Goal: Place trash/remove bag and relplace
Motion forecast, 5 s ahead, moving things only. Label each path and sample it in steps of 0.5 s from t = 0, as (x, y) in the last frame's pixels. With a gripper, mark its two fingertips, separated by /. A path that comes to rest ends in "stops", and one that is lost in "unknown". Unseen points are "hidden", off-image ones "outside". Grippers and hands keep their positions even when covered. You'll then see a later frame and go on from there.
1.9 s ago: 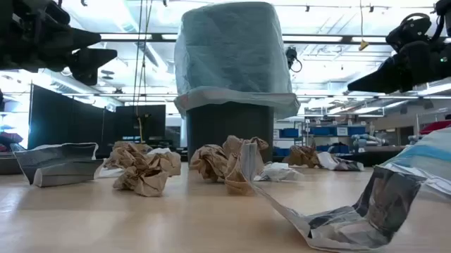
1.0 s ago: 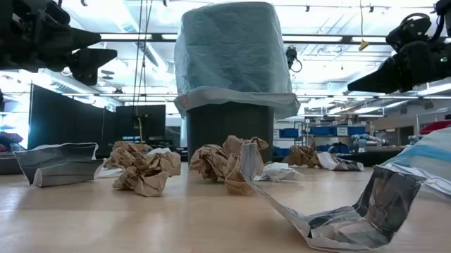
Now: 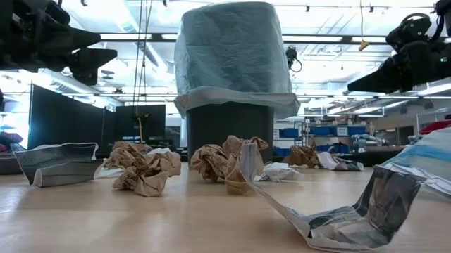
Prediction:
robot's left gripper: (115, 54)/(98, 39) (121, 60)/(110, 47) (121, 60)/(110, 47) (121, 61)/(110, 47) (121, 51)/(110, 36) (119, 34)/(107, 11) (113, 20)/outside (114, 28)/(109, 4) (137, 21)/outside (115, 79)/(121, 78) (120, 125)/(124, 133)
robot's right gripper: (351, 78)/(351, 78) (351, 78)/(351, 78) (351, 77)/(351, 77) (351, 78)/(351, 78) (348, 54)/(348, 54) (355, 18)/(354, 19) (351, 29)/(351, 29) (348, 5)/(348, 5) outside outside outside

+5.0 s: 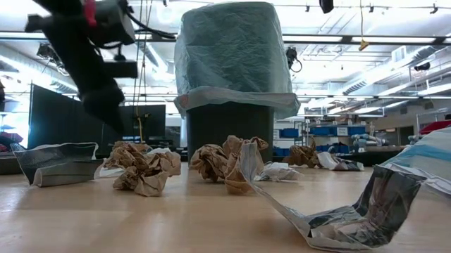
crumpled brown paper: (127, 153) (126, 154) (125, 154) (132, 120) (141, 76) hidden hidden hidden hidden hidden hidden
robot's left gripper: (120, 125)/(124, 133) (137, 140)/(139, 150) (128, 158)/(129, 163) (128, 150)/(129, 150) (146, 79)/(147, 78) outside (240, 10)/(241, 8) outside outside outside outside

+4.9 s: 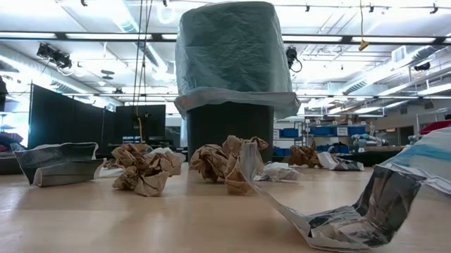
crumpled brown paper: (302, 156) (302, 156) (302, 156) (302, 156) (304, 152) (309, 125) (316, 83) hidden hidden hidden hidden
robot's left gripper: outside outside (189, 20)/(194, 6) (169, 49)/(173, 39) (170, 37)/(172, 22) (170, 11)/outside (147, 27)/(152, 17) (150, 29)/(154, 18) (143, 51)/(149, 43) (132, 79)/(137, 74) (125, 117)/(130, 116)
robot's right gripper: outside outside (324, 51)/(331, 56) (333, 119)/(339, 122) (316, 145)/(323, 147) (329, 163)/(330, 164) (320, 94)/(320, 94) outside outside outside outside

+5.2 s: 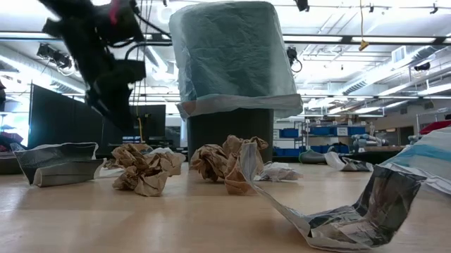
white paper scrap: (164, 155) (164, 155) (163, 155) (157, 156) (149, 145) (150, 94) (173, 31) hidden hidden hidden hidden
robot's left gripper: (126, 132)/(132, 131) (130, 144)/(142, 142) (138, 159)/(150, 157) (138, 171)/(141, 171) (133, 160)/(133, 159) (145, 87)/(145, 87) (171, 1)/(171, 0) (218, 0)/outside (232, 7)/(235, 0) outside outside
robot's right gripper: outside outside outside outside outside outside outside outside outside (312, 12)/(315, 20) (325, 59)/(330, 67)

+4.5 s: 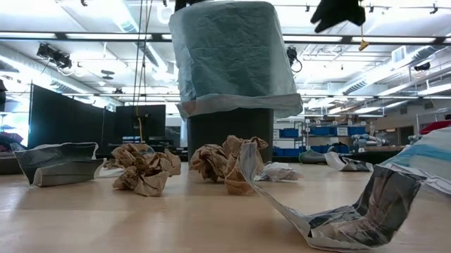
crumpled newspaper scrap: (347, 162) (347, 162) (347, 162) (347, 162) (347, 162) (346, 162) (342, 162) (326, 148) (294, 64) (290, 37) hidden
robot's left gripper: outside outside outside (163, 5)/outside (125, 53)/(128, 51) (87, 111)/(89, 112) (88, 126)/(93, 126) (71, 129)/(78, 129) (59, 128)/(64, 127) (80, 125)/(85, 121) (105, 119)/(106, 117)
robot's right gripper: (312, 12)/(315, 20) (325, 59)/(330, 67) (343, 78)/(347, 85) (355, 124)/(359, 129) (368, 157)/(372, 160) (352, 162)/(361, 166) (339, 168)/(346, 172) (319, 139)/(319, 139) (301, 49)/(301, 49) (292, 20)/(292, 20) outside

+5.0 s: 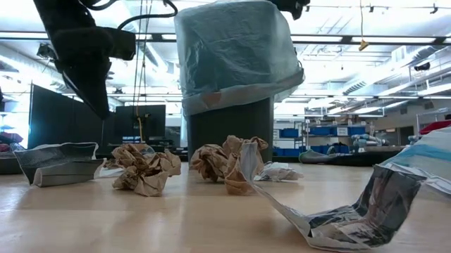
small grayish paper scrap: (111, 169) (111, 169) (111, 169) (111, 169) (109, 162) (104, 121) (130, 46) hidden hidden hidden hidden
black trash bin with liner: (232, 84) (232, 84) (233, 84) (237, 86) (241, 88) stops
robot's left gripper: (105, 119)/(106, 117) (120, 116)/(120, 114) (133, 119)/(136, 118) (120, 157)/(132, 162) (115, 169)/(121, 172) (95, 136)/(95, 136) (129, 52)/(130, 52) outside outside (239, 20)/(248, 9) outside

